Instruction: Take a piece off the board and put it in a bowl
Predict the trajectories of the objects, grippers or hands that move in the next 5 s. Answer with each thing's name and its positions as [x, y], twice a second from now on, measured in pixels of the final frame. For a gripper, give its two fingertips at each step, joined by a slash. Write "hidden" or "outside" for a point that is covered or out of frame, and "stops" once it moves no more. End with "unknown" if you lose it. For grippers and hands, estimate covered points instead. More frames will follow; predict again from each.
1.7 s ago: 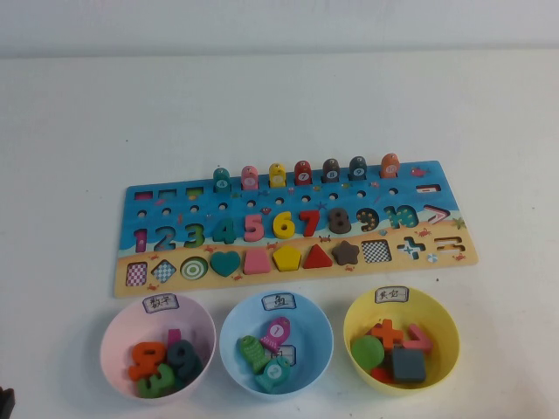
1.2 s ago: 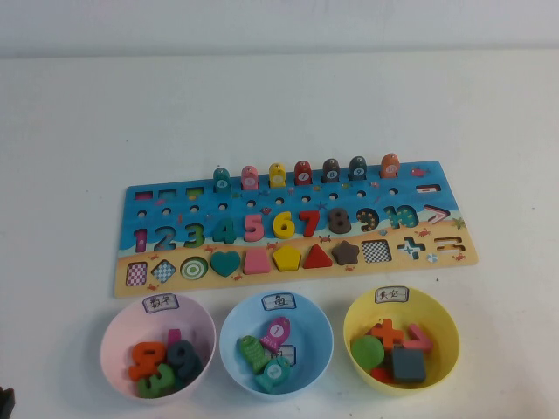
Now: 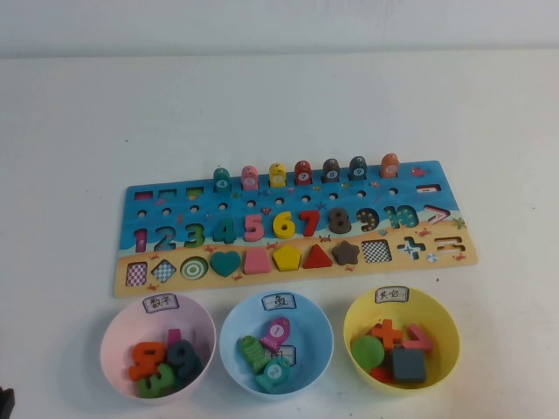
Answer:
robot's right gripper: outside [536, 279]/[536, 279] [436, 207]/[436, 207] [387, 173]/[397, 173] [383, 164]/[411, 163] [378, 160]/[405, 159] [379, 169]/[405, 167] [377, 173]/[402, 170] [378, 169]/[398, 167] [381, 169]/[396, 167] [385, 159]/[401, 156]

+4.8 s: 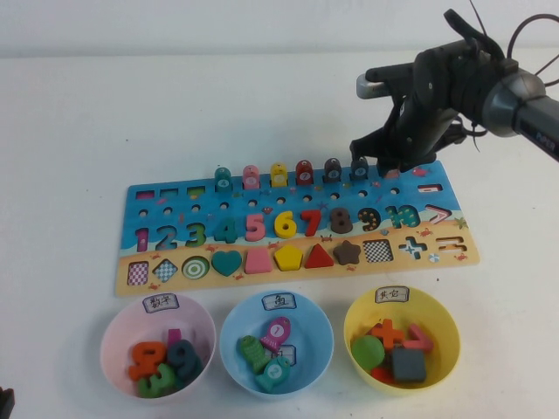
orange fish piece: [391, 167] [381, 168] [371, 169] [357, 186] [332, 272] [308, 347] [298, 376] [299, 379] stops
robot's right gripper: [384, 168]/[399, 166] [392, 143]/[408, 140] [362, 136]/[378, 132] [357, 190]/[376, 183] [342, 300]/[362, 291] [301, 346]/[320, 339] [289, 376]/[308, 367] [285, 379]/[314, 365] [289, 351]/[304, 342] [348, 338]/[348, 338] [400, 378]/[400, 377]

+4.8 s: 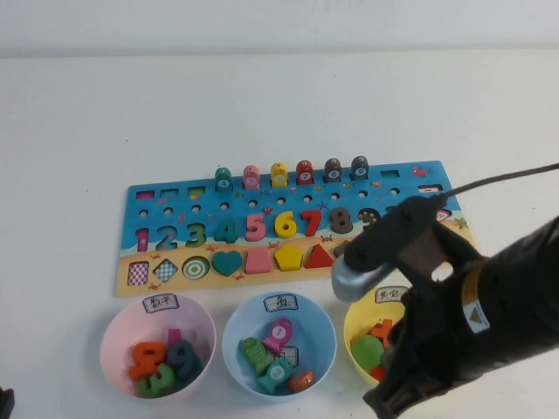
robot's right gripper: [394, 363]/[395, 363] [457, 336]/[457, 336] outside outside outside outside stops

